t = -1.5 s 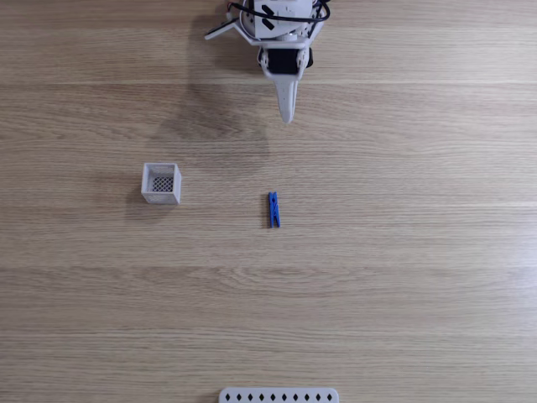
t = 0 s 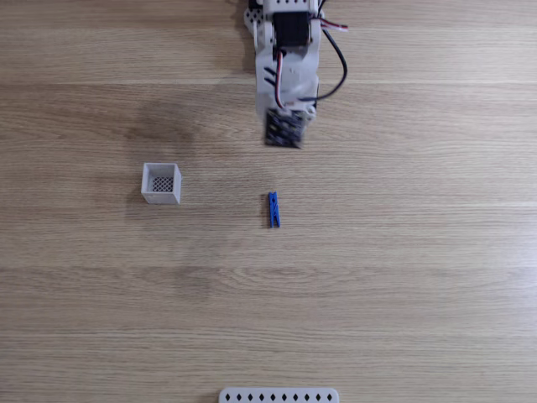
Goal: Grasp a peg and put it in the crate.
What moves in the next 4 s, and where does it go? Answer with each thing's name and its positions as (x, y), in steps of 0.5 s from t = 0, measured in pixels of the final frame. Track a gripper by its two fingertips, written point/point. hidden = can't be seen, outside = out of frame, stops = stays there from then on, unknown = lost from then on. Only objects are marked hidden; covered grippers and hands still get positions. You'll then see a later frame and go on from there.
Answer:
blue clothes peg: (274, 209) (274, 209) (271, 209) (256, 212) (175, 191) (145, 177) (157, 185) (163, 186) (163, 186)
gripper: (284, 148)/(284, 148) (265, 199)/(288, 198) (258, 210)/(270, 210) (254, 212)/(258, 212) (172, 188)/(176, 190) (148, 177)/(152, 179) (150, 178)/(171, 191) (215, 179)/(215, 179) (276, 131)/(276, 131)

